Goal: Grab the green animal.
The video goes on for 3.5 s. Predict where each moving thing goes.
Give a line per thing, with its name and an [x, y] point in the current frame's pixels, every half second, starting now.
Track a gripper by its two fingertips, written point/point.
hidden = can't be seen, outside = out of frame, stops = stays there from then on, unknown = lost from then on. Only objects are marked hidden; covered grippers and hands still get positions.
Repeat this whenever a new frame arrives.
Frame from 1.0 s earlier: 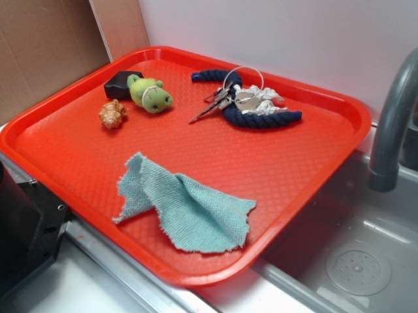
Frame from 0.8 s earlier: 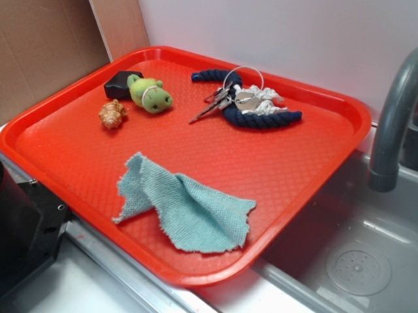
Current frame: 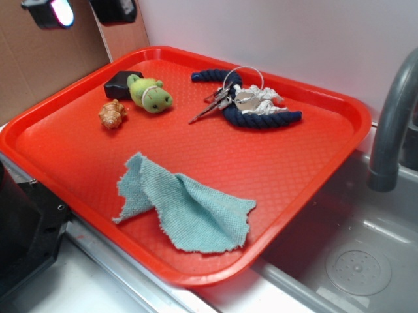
green plush animal: [150, 94] [150, 94] [150, 94] [150, 94] [149, 94] [146, 88] [133, 61] [115, 23]
orange-brown seashell: [112, 114] [112, 114] [112, 114] [112, 114] [106, 119] [101, 125] stops
robot's right gripper: [65, 25]/[115, 20] [70, 32]/[121, 22] [100, 65]/[148, 50] [122, 91]/[166, 73] [139, 113]/[180, 98] [136, 110]/[168, 98] [125, 79]/[157, 75] [120, 30]/[153, 32]

